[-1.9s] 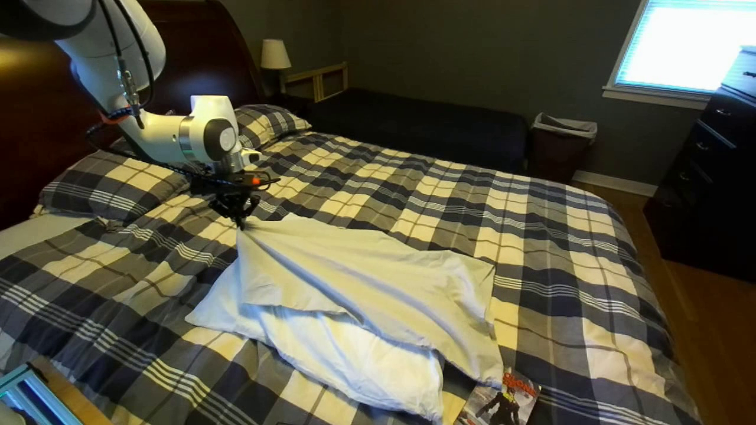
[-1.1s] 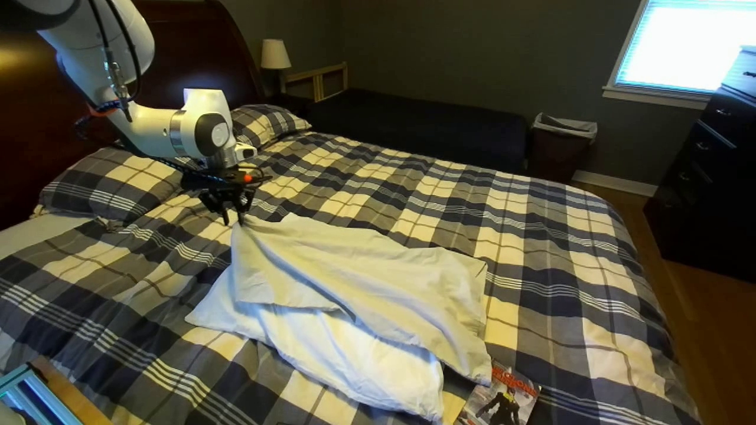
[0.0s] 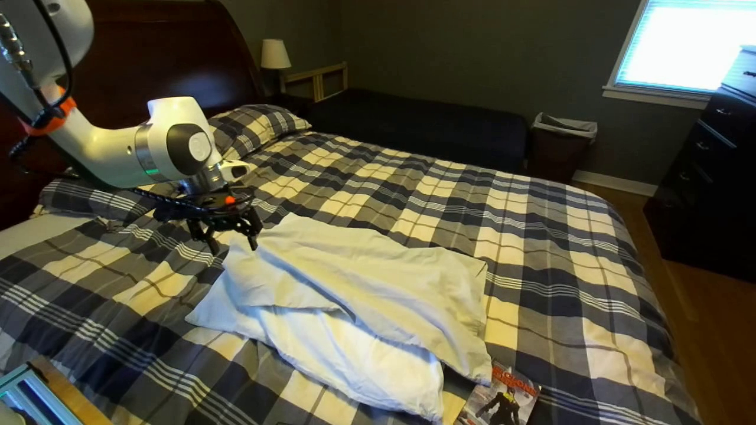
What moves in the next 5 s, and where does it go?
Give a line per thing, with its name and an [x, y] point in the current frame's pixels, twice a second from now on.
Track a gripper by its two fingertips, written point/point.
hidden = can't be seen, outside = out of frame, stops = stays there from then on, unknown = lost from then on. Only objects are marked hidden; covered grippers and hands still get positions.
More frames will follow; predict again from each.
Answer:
gripper: [255, 247]/[219, 252] [256, 256]/[221, 259] [249, 257]/[213, 258] [249, 270]/[214, 267] [246, 284]/[211, 279] [242, 286]/[208, 283] [242, 290]/[209, 289] [251, 287]/[220, 288] [253, 289]/[236, 290] [246, 286]/[245, 286] [233, 286]/[232, 286]

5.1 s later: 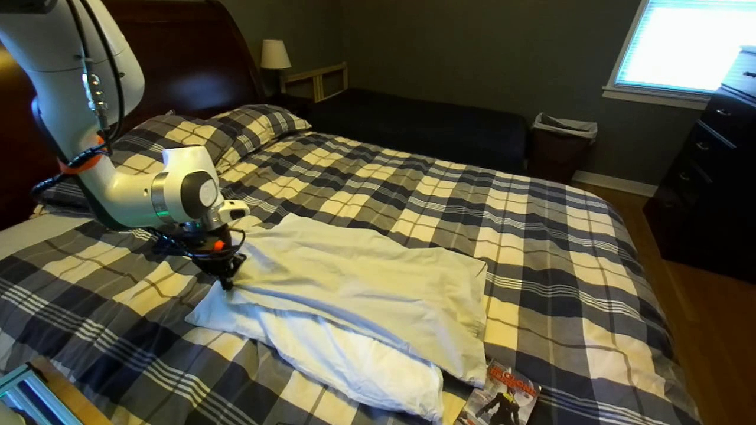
light grey pillowcase: [360, 286] [355, 287] [350, 289] [346, 291] stops
gripper: [230, 286]/[229, 286] [212, 284]/[212, 284] [200, 290]/[200, 290] [190, 298]/[190, 298] [181, 301]/[180, 301] [194, 292]/[177, 288] [213, 283]/[183, 279] [214, 282]/[185, 279] [249, 289]/[226, 279] [308, 320]/[294, 296] [342, 377]/[338, 335]

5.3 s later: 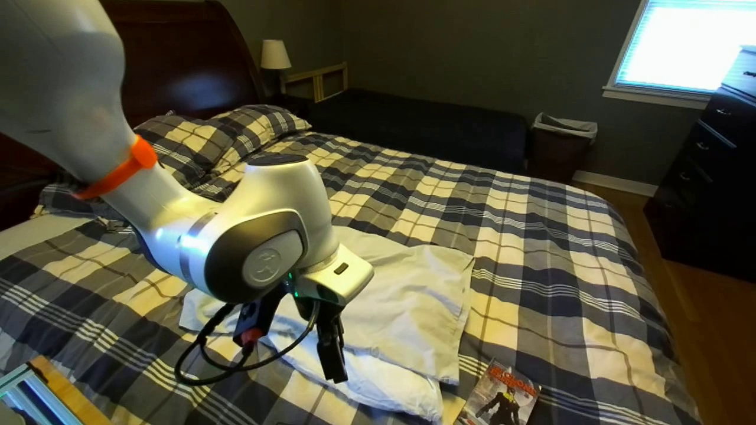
light grey pillowcase: [341, 293] [341, 293] [341, 293] [341, 293] [341, 293] [342, 293] [343, 295] [344, 300] [345, 303] stops
gripper: [342, 377]/[338, 334] [369, 380]/[367, 335] [387, 368]/[384, 325] [401, 378]/[397, 336] [406, 376]/[403, 343] [408, 368]/[408, 359] [413, 370]/[413, 370] [419, 384]/[419, 384] [421, 399]/[421, 399] [425, 410]/[425, 409] [425, 417]/[425, 417]

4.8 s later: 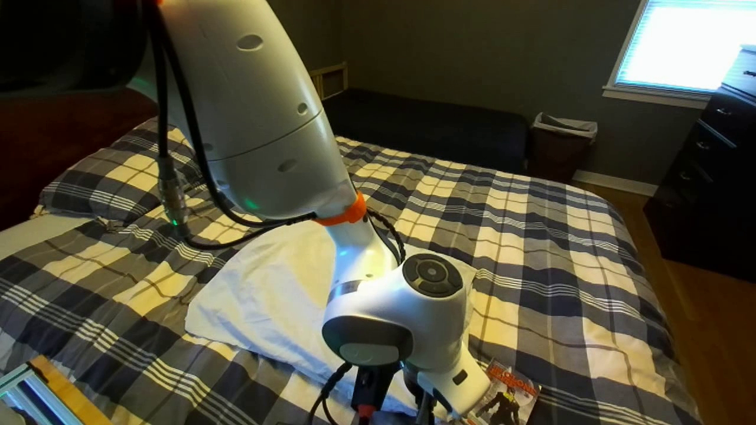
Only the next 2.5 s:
gripper: [425, 413]/[425, 413] [425, 422]/[426, 411] [415, 401]/[411, 358] [395, 345]/[370, 304] [373, 268]/[339, 247] [350, 215]/[315, 205]

